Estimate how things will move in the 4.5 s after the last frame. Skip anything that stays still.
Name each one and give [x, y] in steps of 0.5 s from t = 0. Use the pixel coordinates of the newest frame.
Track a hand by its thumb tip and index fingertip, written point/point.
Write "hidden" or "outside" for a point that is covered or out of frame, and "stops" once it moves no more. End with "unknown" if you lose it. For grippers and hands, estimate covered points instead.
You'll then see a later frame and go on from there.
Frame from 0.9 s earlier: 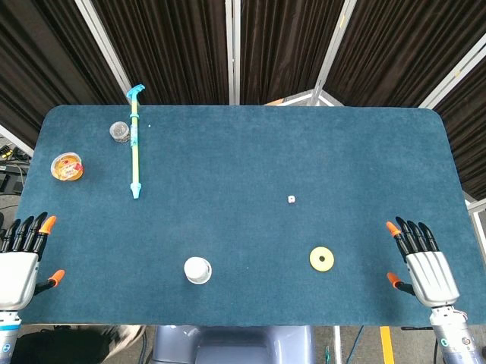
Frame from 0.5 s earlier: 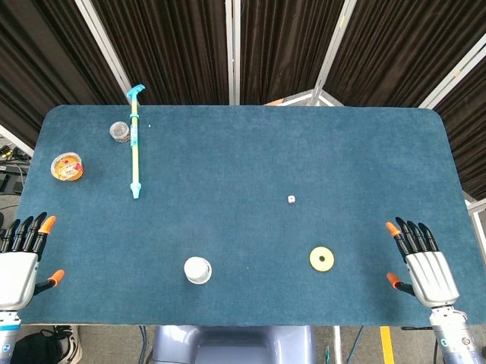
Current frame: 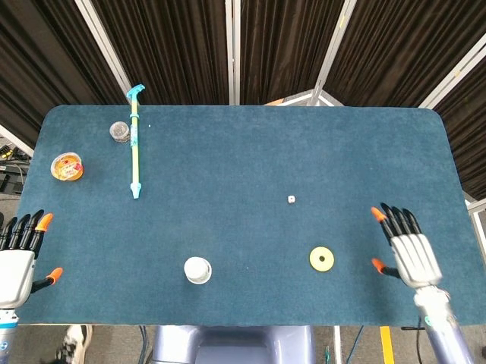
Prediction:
small white die: [292, 199] [292, 199] [292, 199] [292, 199] [291, 199] [290, 200] [285, 195] hidden hidden [366, 205]
right robot hand: [374, 260]/[373, 209] [321, 214]/[320, 193] [300, 208]/[297, 186] [295, 208]/[293, 193] [292, 206]/[289, 194] [289, 205]/[288, 196] [290, 202]/[288, 190] [320, 218]/[317, 190] [354, 239]/[352, 197] [378, 258]/[380, 207]

